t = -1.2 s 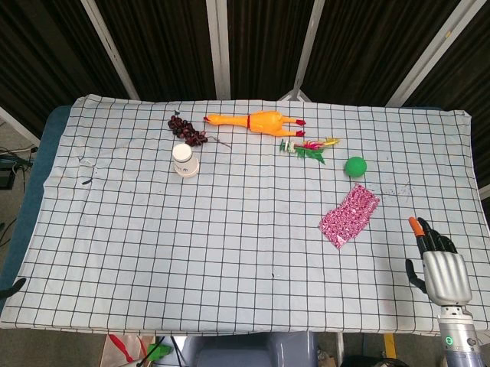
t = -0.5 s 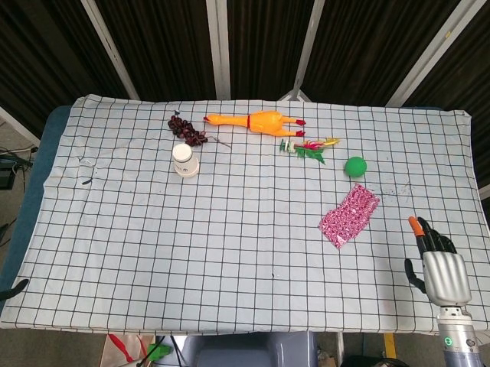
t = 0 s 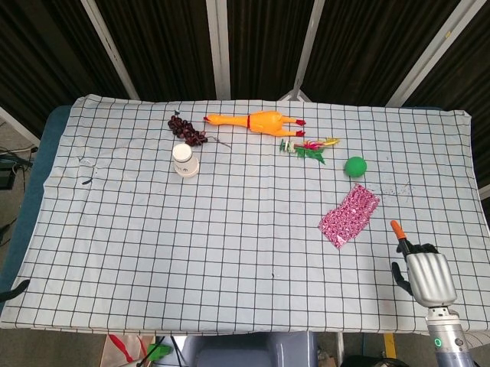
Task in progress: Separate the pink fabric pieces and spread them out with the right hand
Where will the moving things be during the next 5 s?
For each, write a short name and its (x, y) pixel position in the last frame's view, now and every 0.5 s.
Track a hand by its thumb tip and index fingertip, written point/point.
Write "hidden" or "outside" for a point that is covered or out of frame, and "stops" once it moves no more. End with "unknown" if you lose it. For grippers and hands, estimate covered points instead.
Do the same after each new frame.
pink patterned fabric piece: (335, 232) (335, 232) (335, 232) (335, 232) (335, 232) (334, 233) (327, 239) (325, 241) (324, 241) (320, 244) (316, 248)
right robot hand: (394, 263)/(393, 222) (370, 257)/(362, 221) (356, 253)/(343, 224) (349, 251)/(336, 227) (347, 252)/(334, 230) (344, 254)/(332, 233) (337, 259)/(324, 241) (336, 259)/(323, 240) (336, 258)/(323, 239) (333, 260)/(321, 240) (337, 256)/(324, 234)

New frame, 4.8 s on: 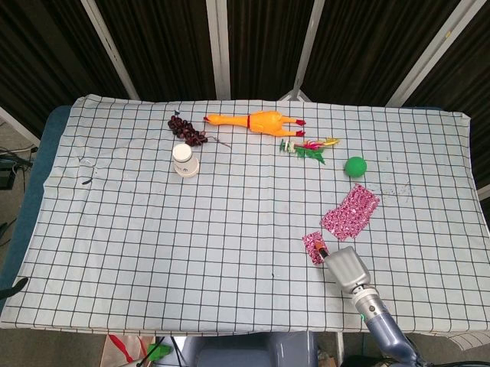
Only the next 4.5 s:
pink patterned fabric piece: (337, 226) (337, 226) (337, 225) (333, 224) (324, 220) (312, 216) (300, 211) (293, 209) stops
left robot hand: (27, 278)/(5, 223) (27, 278)/(5, 223) (29, 278)/(9, 223) (30, 278)/(9, 223) (30, 278)/(10, 223) (30, 277)/(10, 222) (30, 277)/(10, 222) (29, 277)/(9, 222) (34, 278)/(16, 222) (32, 278)/(15, 223)
right robot hand: (329, 262)/(317, 242) (347, 249)/(334, 226) (353, 246)/(341, 225) (347, 245)/(336, 224) (334, 241)/(325, 221) (318, 235)/(310, 217) (306, 229)/(298, 211) (302, 224)/(293, 203) (340, 239)/(325, 206) (392, 268)/(385, 227)

